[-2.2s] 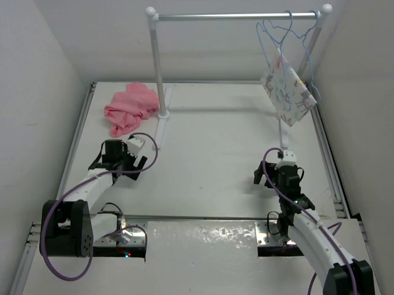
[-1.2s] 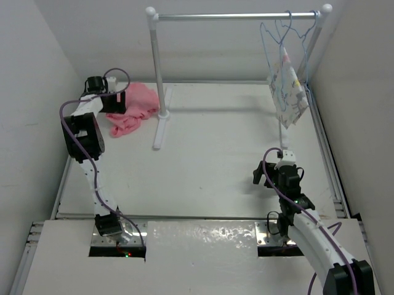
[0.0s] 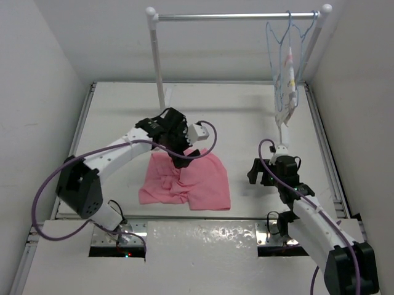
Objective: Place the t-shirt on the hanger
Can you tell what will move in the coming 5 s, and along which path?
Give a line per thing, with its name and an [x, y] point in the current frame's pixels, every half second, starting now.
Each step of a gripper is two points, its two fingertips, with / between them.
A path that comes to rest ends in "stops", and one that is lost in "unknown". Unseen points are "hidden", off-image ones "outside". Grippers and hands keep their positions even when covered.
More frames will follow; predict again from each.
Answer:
pink t-shirt: [187, 181] [187, 181] [192, 146] [198, 105] [211, 137] [211, 144] [209, 146] [205, 139] [198, 148] [195, 165] [199, 170]
robot's left gripper: [179, 146]/[187, 165] [163, 148]/[174, 164] [173, 155]/[174, 156] [173, 96]/[173, 97] [166, 148]/[169, 159] [172, 151]/[176, 163] [177, 156]/[177, 158] [169, 141]/[170, 142] [162, 118]/[163, 119] [170, 147]/[170, 148] [170, 153]/[171, 154]
robot's right gripper: [248, 174]/[266, 174] [213, 152]/[228, 148] [210, 159]/[211, 159] [213, 111]/[214, 111] [227, 153]/[240, 148] [223, 163]/[233, 160] [211, 170]/[221, 166] [222, 158]/[223, 158] [229, 133]/[229, 132] [219, 144]/[227, 139] [225, 89]/[240, 82]

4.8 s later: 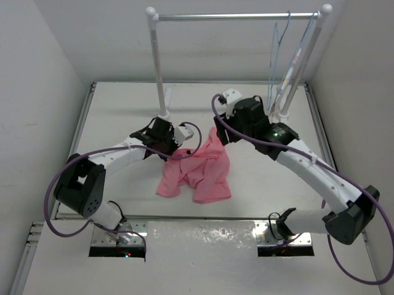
blue wire hanger: [275, 63] [275, 63] [275, 63] [273, 62] [276, 54] [258, 76] [233, 125] [224, 154] [222, 157] [217, 150] [212, 143]
robot's left gripper: [171, 153]/[171, 154] [170, 154]/[170, 155] [169, 156]/[169, 157] [168, 154]/[169, 155] [168, 154]/[169, 155] [168, 152]/[168, 153] [166, 147]/[167, 148] [167, 139]/[168, 140] stops
robot's right gripper: [218, 133]/[231, 126] [265, 46]/[278, 44] [273, 51]/[283, 50] [272, 61]/[275, 60] [277, 63]/[278, 62] [274, 56]/[274, 56] [241, 128]/[241, 127] [230, 153]/[230, 153] [227, 155]/[227, 155] [221, 150]/[221, 150] [217, 141]/[217, 140]

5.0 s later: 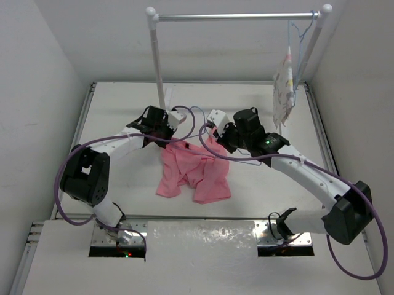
blue wire hanger: [211, 143] [213, 135] [213, 138] [219, 140] [224, 143] [224, 145] [217, 151] [214, 152] [211, 152] [214, 152] [217, 155]
robot's left gripper: [168, 141]/[169, 142] [168, 142]/[169, 142] [171, 141]/[171, 142] [171, 143]/[174, 147] [172, 139]/[177, 144] [173, 140]/[174, 141] [172, 138]/[172, 139] [173, 138]/[173, 139] [178, 139]/[179, 140] [186, 140]/[186, 141] [184, 138]/[185, 139]
robot's right gripper: [217, 141]/[218, 140] [221, 132]/[221, 132] [220, 136]/[221, 136] [226, 136]/[227, 135] [231, 141]/[231, 140] [231, 142]/[231, 141] [222, 147]/[222, 147] [218, 147]/[218, 147] [217, 153]/[217, 153] [216, 155]/[216, 155] [217, 160]/[217, 160]

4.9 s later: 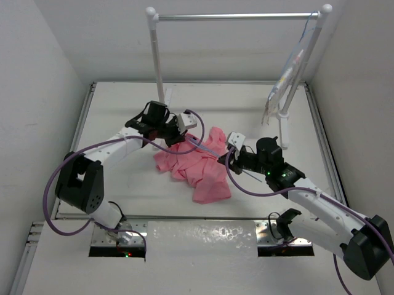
robot's left gripper: [185, 139]/[186, 140] [183, 137]/[184, 138] [180, 135]/[181, 136] [182, 133]/[183, 134] [183, 132]/[183, 133] [191, 134]/[191, 135] [192, 143]/[192, 145] [192, 138]/[192, 140] [191, 135]/[191, 136] [192, 135]/[192, 136] [190, 144]/[189, 146]
robot's right gripper: [217, 159]/[217, 159] [219, 158]/[220, 158] [223, 157]/[223, 157] [221, 160]/[221, 160] [217, 153]/[217, 153] [215, 150]/[215, 149] [213, 147]/[213, 147] [211, 146]/[211, 145] [213, 147]/[213, 147] [212, 148]/[213, 148] [212, 151]/[212, 150]

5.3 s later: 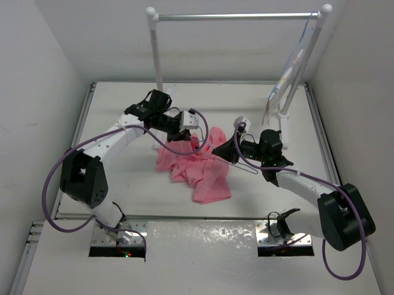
blue wire hanger: [212, 151] [210, 154] [208, 156] [206, 158] [206, 158] [205, 156] stops
robot's left gripper: [192, 137]/[192, 140] [191, 143]/[191, 145] [192, 143]/[192, 144] [193, 143]/[193, 144] [192, 145]/[192, 146] [190, 146]/[190, 147] [190, 145]/[190, 150] [181, 139]/[183, 151] [173, 136]/[177, 154] [182, 135]/[184, 153] [187, 143]/[187, 146]

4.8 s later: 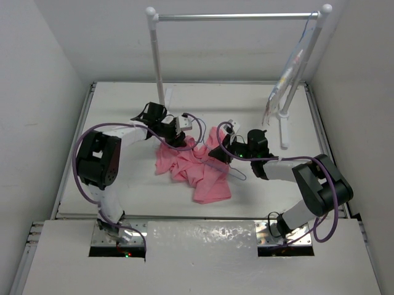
pink t-shirt: [196, 164] [195, 166] [191, 167] [186, 164] [185, 164] [185, 164] [183, 163] [182, 162] [180, 164] [173, 169] [178, 176]
blue wire hanger: [206, 155] [201, 151] [195, 151] [185, 139] [181, 136] [180, 136] [176, 133] [173, 132] [172, 130] [168, 127] [179, 150]
robot's left gripper: [186, 137]/[187, 145] [188, 146]/[189, 148] [186, 146]/[186, 147] [174, 132]/[174, 133] [171, 134]/[172, 135] [170, 133]/[171, 134] [168, 130]/[169, 130] [166, 128]/[167, 129] [166, 128]/[167, 129] [159, 124]/[160, 125] [170, 142]/[170, 144]
robot's right gripper: [208, 153]/[208, 153] [204, 147]/[204, 147] [200, 151]/[203, 147] [208, 134]/[226, 127] [188, 141]/[195, 139] [189, 146]/[190, 145] [192, 156]/[192, 156] [193, 151]/[202, 148] [192, 142]/[202, 144] [195, 170]/[195, 170] [196, 197]/[208, 181]

